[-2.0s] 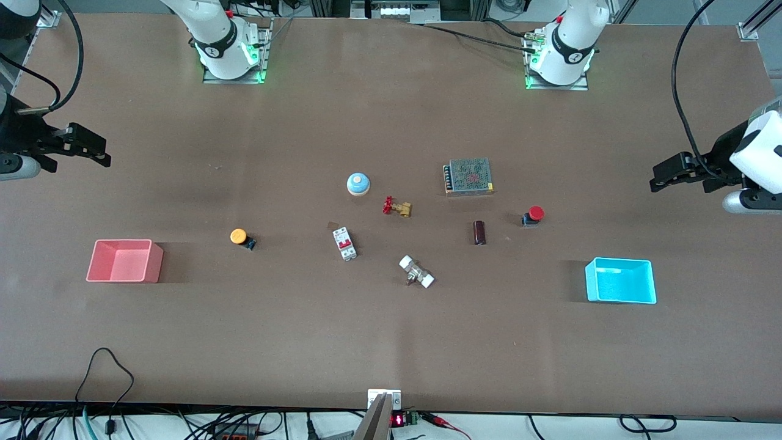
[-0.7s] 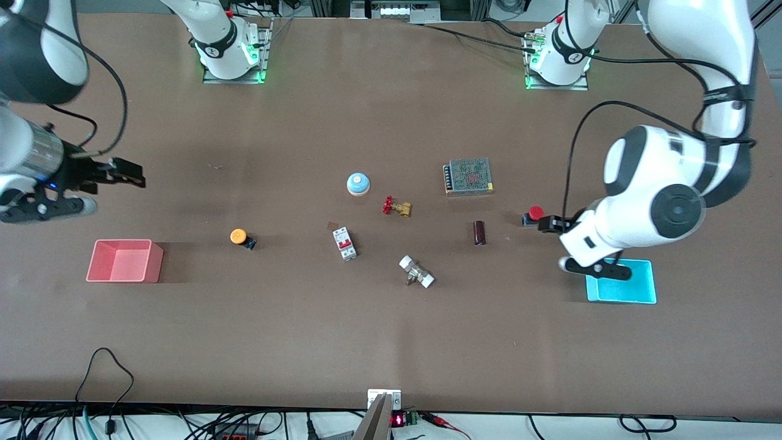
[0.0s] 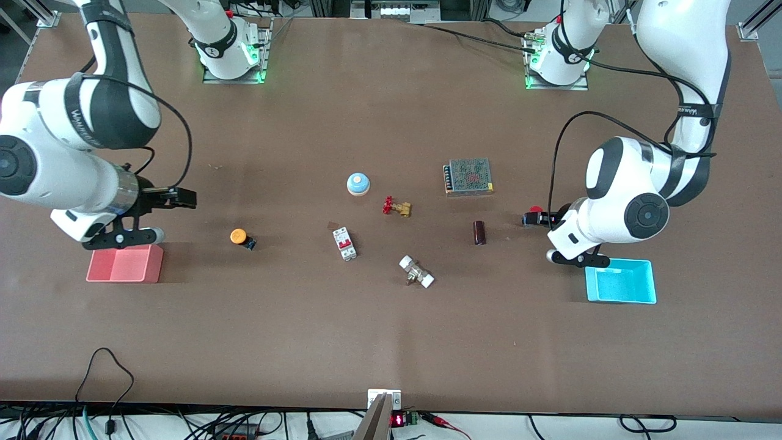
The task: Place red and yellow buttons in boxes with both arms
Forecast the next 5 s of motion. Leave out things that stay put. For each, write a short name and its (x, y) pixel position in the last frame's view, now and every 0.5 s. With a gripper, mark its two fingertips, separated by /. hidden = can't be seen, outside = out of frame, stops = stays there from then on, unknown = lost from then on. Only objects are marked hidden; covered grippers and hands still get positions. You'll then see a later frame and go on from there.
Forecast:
yellow push button: (242, 238) (242, 238) (242, 238) (242, 238) (242, 238) (242, 238) (242, 238) (242, 238) (242, 238) (231, 238) (188, 236)
red push button: (533, 216) (533, 216) (533, 216) (533, 216) (533, 216) (559, 229) (597, 245) (622, 265) (625, 277) stops
robot's left gripper: (530, 220)/(564, 224) (522, 218)/(553, 218) (520, 219)/(550, 218) (513, 215)/(543, 215) (519, 215)/(532, 215) (535, 227)/(549, 227) (586, 242)/(603, 244) (609, 262)/(626, 263) (613, 275)/(629, 277) stops
robot's right gripper: (151, 209)/(191, 204) (170, 221)/(210, 220) (183, 240)/(219, 241) (206, 238)/(240, 240) (216, 237)/(249, 238) (220, 240)/(252, 242) (221, 241)/(252, 242) (227, 242)/(249, 243) (232, 243)/(245, 243) (226, 248)/(240, 247) (179, 242)/(194, 241)

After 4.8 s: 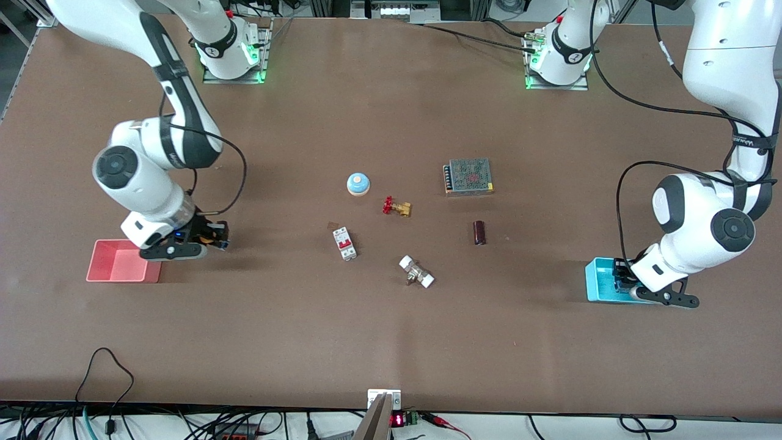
yellow push button: (215, 238) (150, 232) (105, 239) (98, 258) (109, 262) (122, 263) hidden hidden hidden (129, 255) (129, 255)
robot's left gripper: (616, 277)/(631, 280) (614, 276)/(630, 278) (609, 274)/(625, 277) (601, 272)/(635, 278) (614, 273)/(652, 280) (608, 248)/(650, 254) (633, 209)/(678, 211) (654, 193)/(702, 194) (655, 187)/(703, 188) (652, 183)/(702, 183) (653, 177)/(703, 176)
robot's right gripper: (204, 244)/(219, 243) (138, 238)/(154, 236) (84, 241)/(101, 239) (82, 266)/(100, 264) (101, 272)/(117, 270) (113, 269)/(128, 267) (126, 259)/(140, 257) (120, 259)/(135, 257) (121, 261)/(136, 260) (121, 262)/(136, 260) (114, 262)/(141, 259)

